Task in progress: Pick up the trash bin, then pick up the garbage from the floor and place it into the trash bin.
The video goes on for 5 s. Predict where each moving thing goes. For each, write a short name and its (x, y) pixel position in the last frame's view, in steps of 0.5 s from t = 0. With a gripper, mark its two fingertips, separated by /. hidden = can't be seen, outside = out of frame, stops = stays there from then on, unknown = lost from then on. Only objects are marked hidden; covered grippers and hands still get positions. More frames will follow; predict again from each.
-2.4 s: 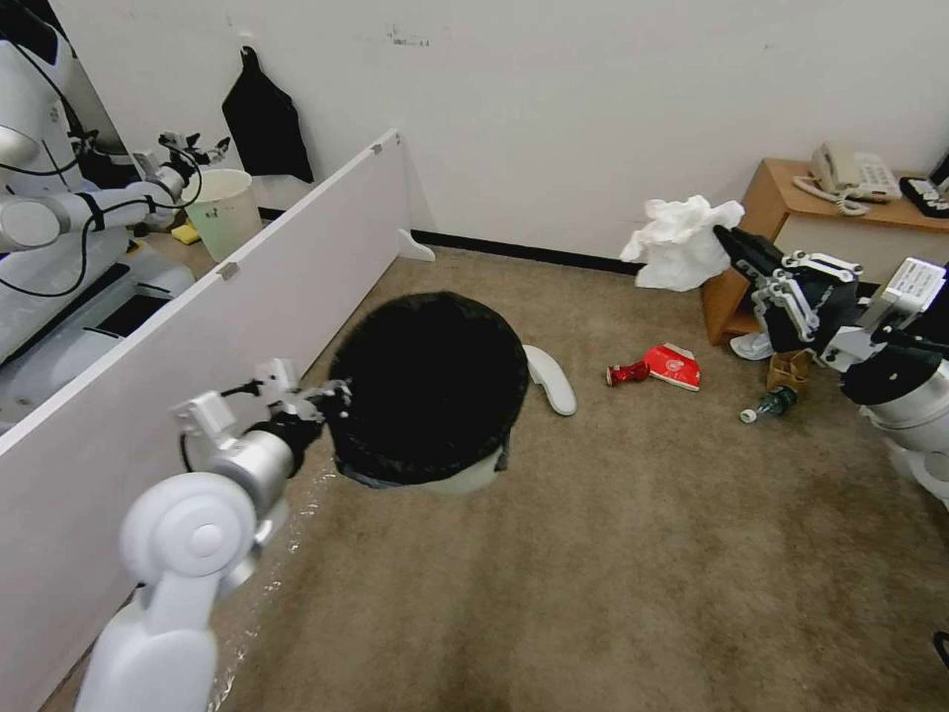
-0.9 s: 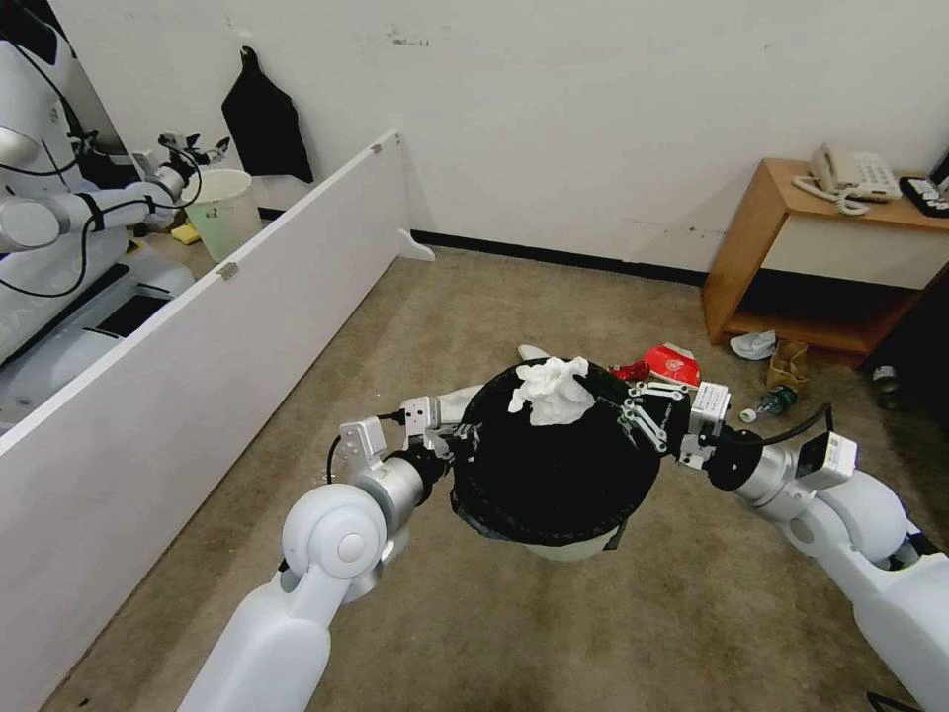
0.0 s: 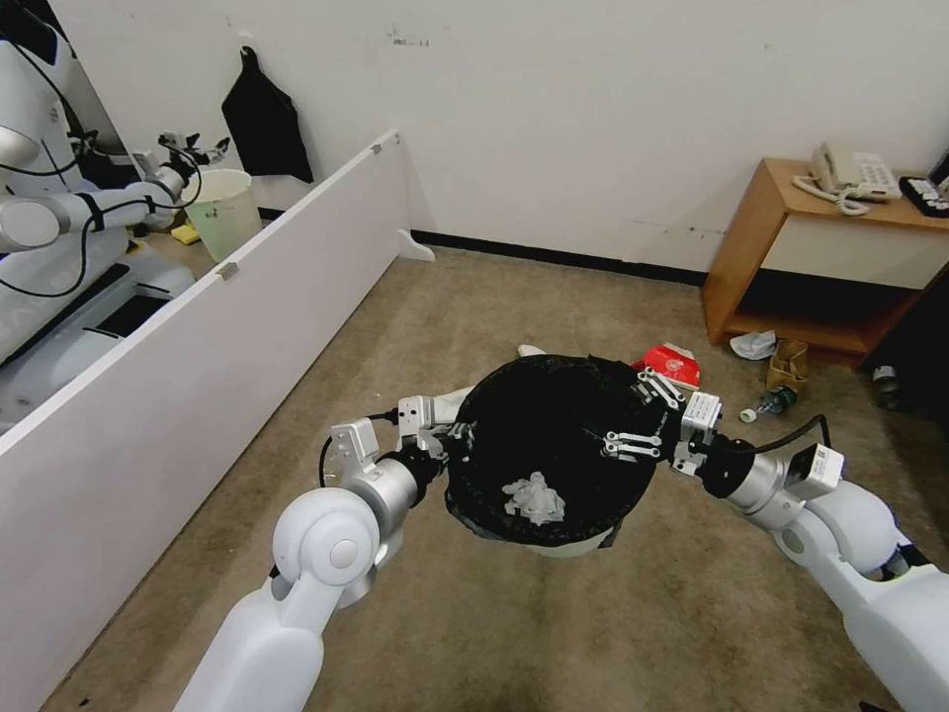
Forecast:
trash bin with black liner: (552, 452) (512, 418) (479, 379) (458, 363) (452, 356) stops
crumpled white tissue: (534, 498) (492, 463) (464, 425) (446, 407) (439, 399) stops
white slipper: (449, 406) hidden hidden hidden hidden hidden hidden (452, 445) (452, 461) (452, 477) (453, 504)
white slipper: (547, 380) hidden hidden (547, 380) (547, 380) (547, 380) (552, 398) (558, 415) (560, 429) (562, 444) (568, 468)
robot's left gripper: (476, 418)/(479, 418) (432, 387)/(435, 386) (397, 355)/(400, 354) (373, 340)/(376, 339) (366, 331)/(369, 331) stops
robot's right gripper: (600, 359)/(571, 409) (689, 253)/(629, 315) (816, 222)/(734, 243) (836, 281)/(753, 276) (831, 294)/(748, 291) (829, 292)/(746, 290) (828, 289)/(745, 287) (826, 290)/(744, 288) (821, 291)/(741, 289) (817, 292)/(737, 290) (813, 292)/(734, 291)

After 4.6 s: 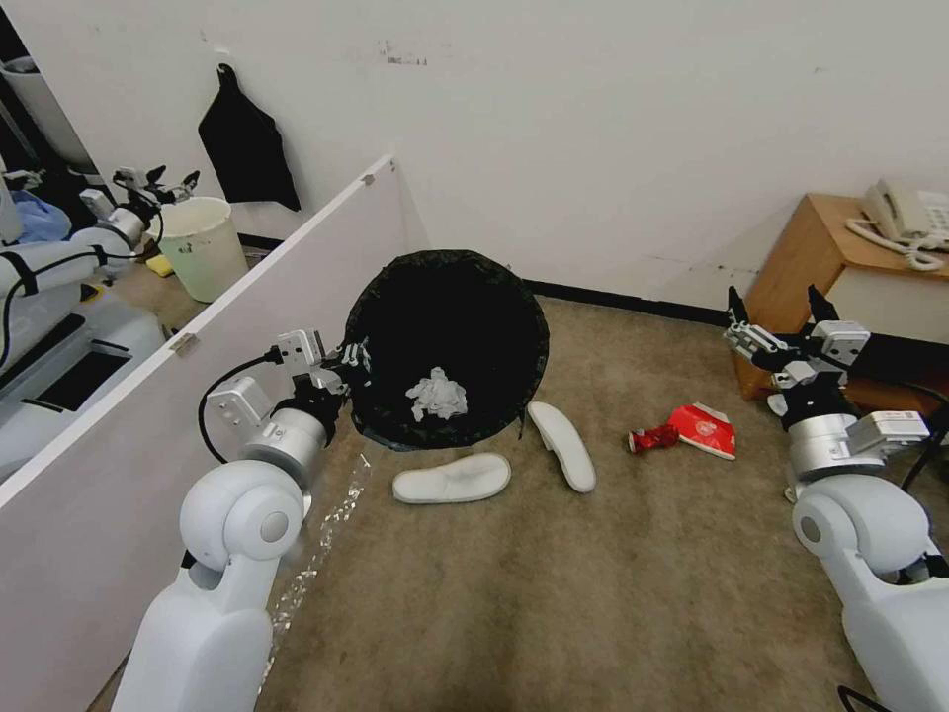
white slipper: (452, 481) (453, 509) (452, 517) (452, 522) (453, 566) (454, 579) (453, 586) (452, 601) (452, 622) stops
white slipper: (562, 446) (568, 471) (569, 478) (571, 483) (580, 524) (582, 535) (583, 541) (586, 553) (589, 571) stops
robot's right gripper: (816, 292)/(737, 291) (814, 290)/(734, 289) (811, 287)/(730, 289) (806, 287)/(726, 290) (806, 288)/(726, 291) (807, 287)/(727, 291) (801, 287)/(721, 291) (800, 289)/(721, 294) (800, 288)/(720, 293) (701, 315)/(637, 341) (595, 400)/(556, 446)

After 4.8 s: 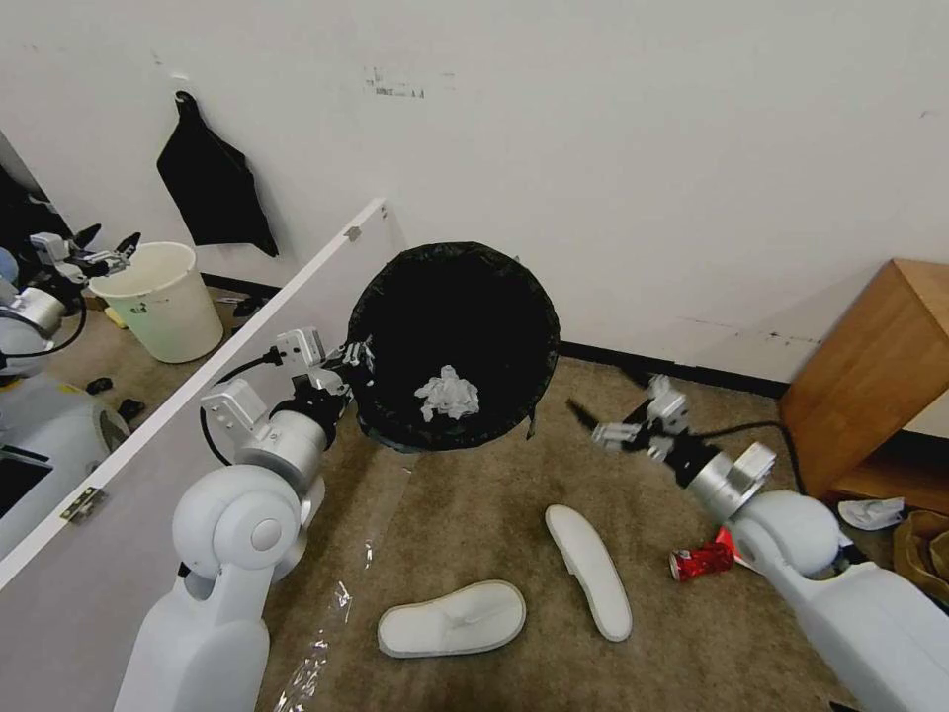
robot's right gripper: (619, 366)/(572, 405) (579, 440)/(548, 489) (541, 480)/(526, 538) (510, 501)/(509, 562) (501, 530)/(512, 591) (488, 556)/(503, 618) (471, 569)/(487, 631) (463, 571)/(476, 632) (466, 579)/(479, 639) (462, 582)/(475, 642) (466, 597)/(475, 640)

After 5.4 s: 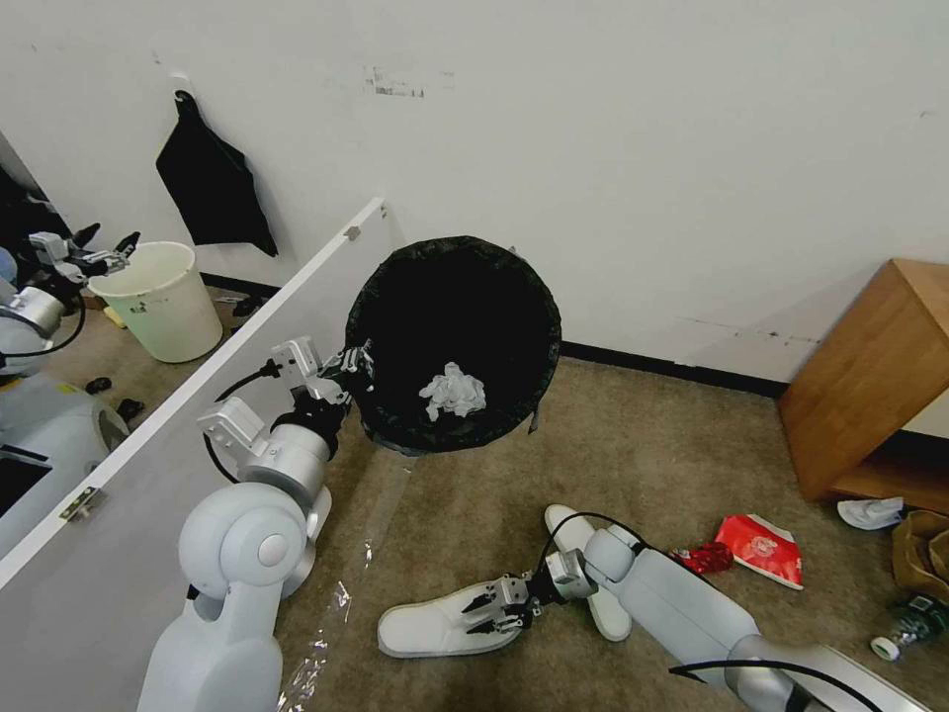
trash bin with black liner: (454, 344) (452, 344) (437, 345) (434, 341) (435, 345) (434, 356) (451, 374) (503, 411) (553, 432) (573, 434) (574, 431)
crumpled white tissue: (452, 392) (452, 392) (439, 393) (437, 389) (438, 394) (437, 405) (450, 422) (496, 458) (539, 476) (555, 478) (555, 477)
white slipper: (452, 622) (455, 619) (486, 559) (573, 520) (644, 465) (682, 317) (670, 216) (596, 237) (563, 253) (557, 269) (551, 286)
robot's left gripper: (369, 332)/(372, 331) (368, 332)/(370, 331) (355, 334)/(358, 333) (352, 330)/(354, 329) (355, 331)/(357, 330) (358, 343)/(360, 342) (369, 360)/(371, 359) (433, 389)/(435, 388) (482, 402)/(484, 402) (512, 393)/(514, 392) (503, 394)/(505, 393)
robot's right gripper: (470, 610)/(473, 628) (474, 614)/(474, 614) (507, 555)/(507, 556) (595, 527)/(595, 527) (651, 501)/(651, 501) (710, 312)/(710, 313) (680, 242)/(680, 242) (608, 274)/(608, 275) (590, 288)/(590, 288) (593, 303)/(593, 303) (580, 323)/(580, 324)

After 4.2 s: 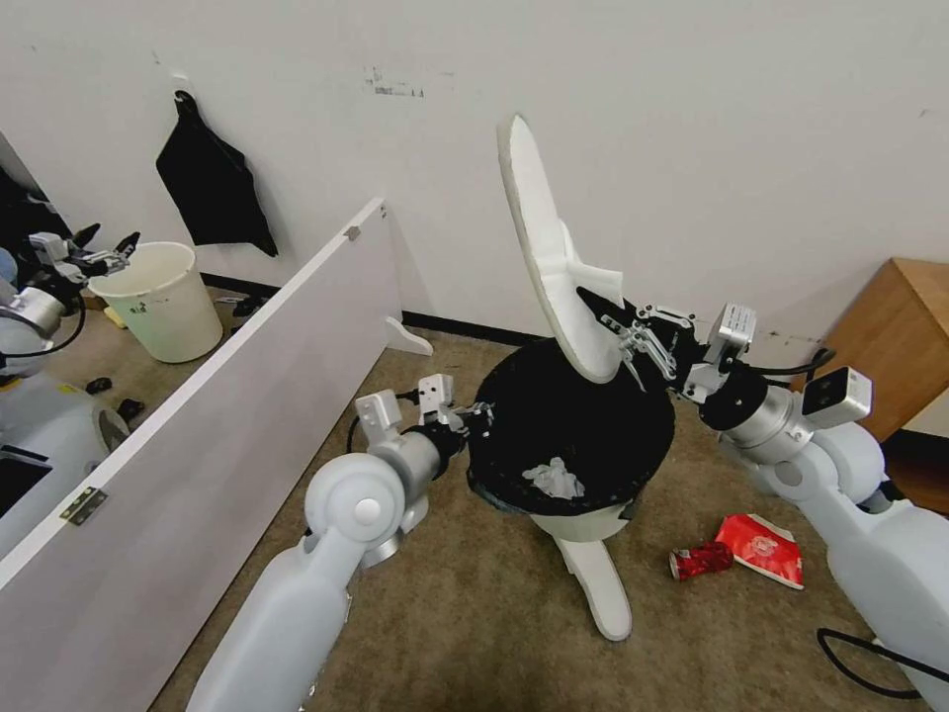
trash bin with black liner: (572, 436) (573, 433) (574, 430) (573, 427) (563, 425) (541, 414) (499, 384) (477, 367) (468, 356) stops
white slipper: (560, 258) (555, 276) (549, 293) (542, 318) (530, 373) (508, 408) (469, 381) (448, 366) (441, 358) stops
robot's left gripper: (498, 401)/(500, 401) (511, 392)/(514, 392) (501, 396)/(503, 395) (495, 398)/(498, 397) (494, 398)/(497, 398) (456, 383)/(458, 382) (420, 360)/(422, 359) (400, 350)/(402, 349) (392, 341)/(394, 339) stops
robot's right gripper: (592, 292)/(592, 292) (585, 318)/(585, 318) (577, 327)/(577, 327) (580, 313)/(569, 330) (594, 300)/(561, 348) (634, 247)/(590, 306) (744, 166)/(685, 230) (722, 255)/(661, 292) (659, 373)/(608, 403) (621, 448)/(577, 477) (602, 490)/(559, 518)

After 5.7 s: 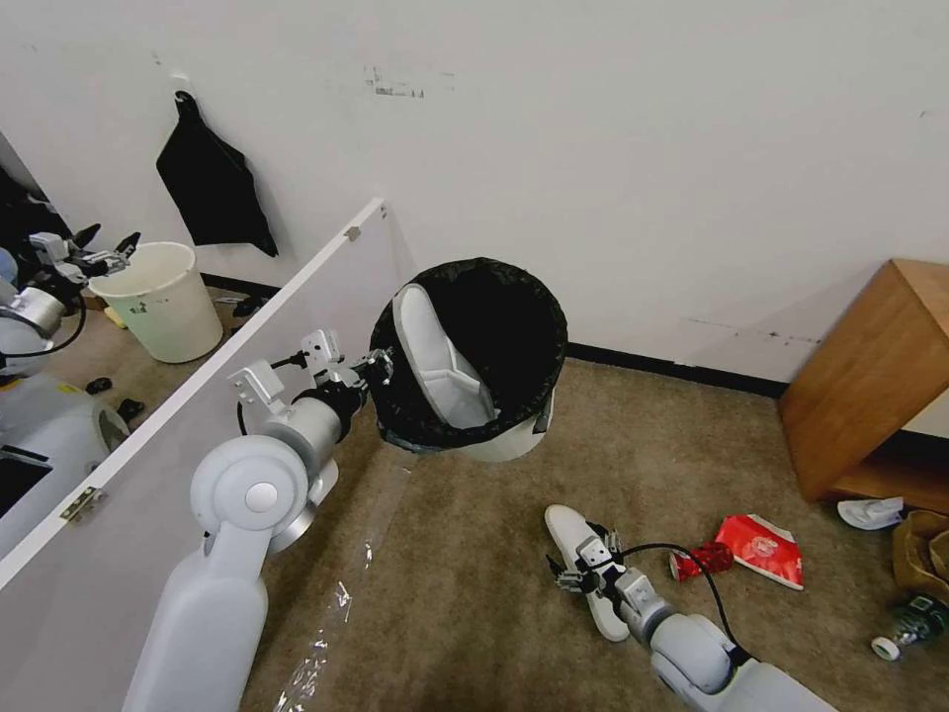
trash bin with black liner: (470, 359) (469, 360) (470, 359) (470, 359) (472, 360) (473, 360) (471, 361) (468, 364) (470, 384) (476, 403) (482, 411)
white slipper: (443, 360) (442, 362) (442, 362) (443, 362) (444, 362) (446, 363) (445, 364) (442, 366) (441, 382) (446, 398) (452, 403)
white slipper: (589, 571) (589, 571) (589, 571) (589, 570) (591, 566) (596, 558) (607, 538) (653, 470) (696, 367) (705, 295) (680, 258)
robot's left gripper: (393, 345)/(395, 344) (392, 346)/(394, 345) (392, 346)/(395, 345) (393, 346)/(395, 345) (393, 347)/(395, 346) (395, 347)/(397, 346) (392, 349)/(394, 348) (395, 351)/(397, 350) (391, 362)/(393, 361) (400, 386)/(403, 385) (401, 389)/(404, 388)
robot's right gripper: (590, 523)/(550, 556) (601, 533)/(561, 565) (601, 538)/(563, 570) (599, 539)/(560, 570) (608, 540)/(571, 568) (605, 543)/(586, 557) (607, 529)/(606, 530) (660, 460)/(658, 461) (707, 359)/(704, 359) (710, 283)/(707, 284) (683, 244)/(681, 245)

